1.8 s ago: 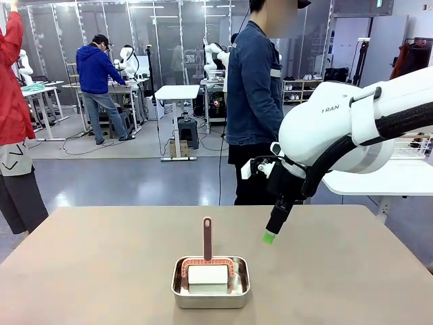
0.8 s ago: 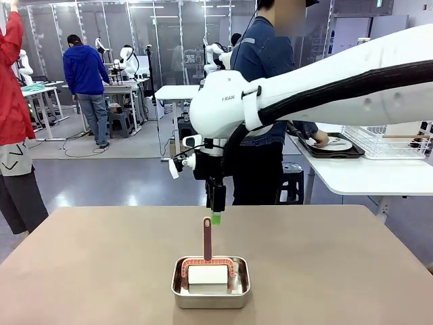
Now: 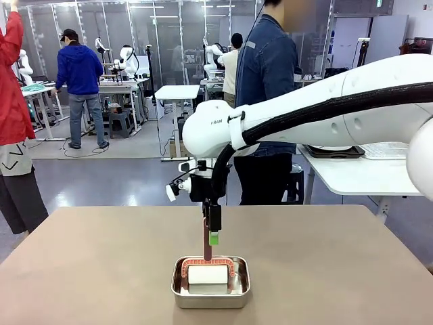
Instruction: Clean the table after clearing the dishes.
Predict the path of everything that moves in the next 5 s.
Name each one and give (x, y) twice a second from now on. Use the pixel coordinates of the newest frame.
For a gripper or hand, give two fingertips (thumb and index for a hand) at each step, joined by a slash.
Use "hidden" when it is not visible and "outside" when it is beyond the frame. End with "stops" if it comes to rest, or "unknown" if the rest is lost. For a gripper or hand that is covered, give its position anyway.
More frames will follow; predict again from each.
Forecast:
pink lint roller: (208, 259) (208, 260) (208, 259) (209, 240) (246, 218) (283, 237) (286, 237) (278, 227) (274, 234) (294, 238) (314, 242)
metal utensil: hidden hidden hidden (329, 144) (329, 144) (329, 144) hidden hidden (321, 133) (321, 128) (321, 123)
human hand on the left: outside outside outside outside outside outside (329, 136)/(334, 138) (324, 143)/(329, 145) (322, 129)/(321, 133) (319, 122)/(318, 128) (316, 116)/(315, 123)
robot's right gripper: (209, 231)/(213, 244) (208, 245)/(208, 246) (207, 243)/(207, 247) (207, 234)/(207, 237) (249, 196)/(246, 198) (299, 231)/(294, 231) (295, 225)/(291, 224) (292, 219)/(287, 216) (287, 227)/(282, 222) (290, 239)/(286, 234) (315, 240)/(312, 235)

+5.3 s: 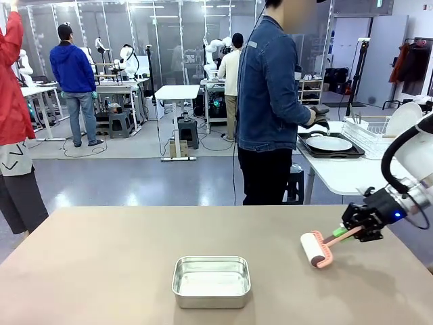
pink lint roller: (325, 244) (359, 245) (391, 245) (399, 231) (404, 224) (404, 226) (404, 225) (404, 224) (348, 195) (281, 198) (229, 237)
white plate: (329, 144) (329, 144) (329, 144) (329, 144) (329, 144) (329, 144) (328, 142) (324, 132) (321, 126) hidden hidden
metal utensil: (321, 120) (318, 110) (317, 110) (342, 111) (357, 115) (358, 120) (358, 120) (358, 120) hidden hidden hidden
dark gray dish cloth: (318, 116) (319, 110) (319, 110) (314, 115) (313, 118) (314, 116) (313, 115) (323, 119) (325, 122) hidden hidden
human hand on the left: (314, 112)/(313, 120) (313, 108)/(316, 113) (312, 107)/(315, 112) (341, 101)/(345, 105) (360, 100)/(364, 102) (348, 120)/(353, 122) (327, 140)/(332, 146) (321, 128)/(325, 133) (316, 119)/(320, 125) outside outside
human hand on the right: (317, 108)/(325, 112) (312, 100)/(320, 104) (313, 101)/(320, 105) outside outside outside outside outside outside outside outside
robot's right gripper: (339, 240)/(335, 236) (378, 238)/(373, 234) (406, 236)/(399, 232) (411, 225)/(404, 223) (417, 210)/(409, 208) (417, 215)/(410, 213) (417, 213)/(410, 211) (417, 213)/(410, 211) (365, 179)/(359, 180) (263, 174)/(260, 179) (219, 227)/(219, 233)

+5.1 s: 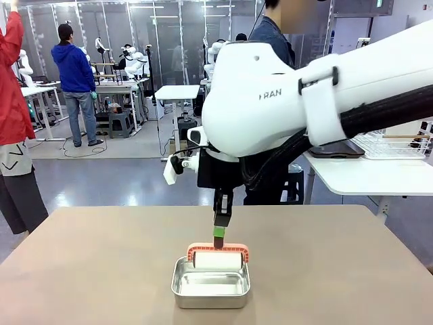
pink lint roller: (219, 244) (220, 246) (220, 246) (217, 248) (212, 257) (210, 260) stops
human hand on the left: outside outside outside outside outside outside (294, 180)/(284, 183) (284, 178)/(273, 181) (278, 174)/(267, 176) (274, 169)/(263, 172) (227, 174)/(221, 177)
robot's right gripper: (218, 229)/(217, 235) (218, 228)/(217, 234) (220, 236)/(220, 241) (217, 231)/(217, 235) (210, 243)/(210, 247) (210, 240)/(209, 249) (210, 234)/(209, 247) (209, 224)/(208, 238) (210, 224)/(209, 238) (210, 224)/(209, 238) (210, 209)/(206, 218)

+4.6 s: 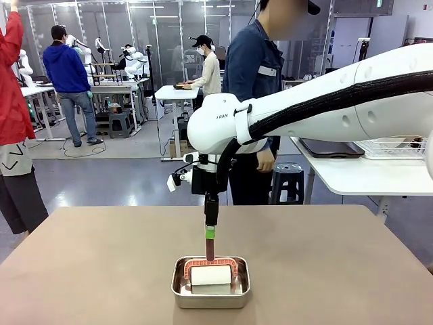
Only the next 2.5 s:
human hand on the left: (272, 169)/(261, 171) (216, 175)/(211, 178) (162, 180)/(161, 186) (173, 186)/(172, 192) (174, 192)/(172, 198) (179, 195)/(177, 201)
human hand on the right: outside (275, 163)/(277, 167) (244, 181)/(242, 189) (243, 190)/(245, 196) (248, 200)/(250, 205) (253, 202)/(256, 207)
robot's right gripper: (210, 224)/(209, 238) (214, 197)/(210, 201) (308, 160)/(320, 142) (426, 209)/outside outside outside

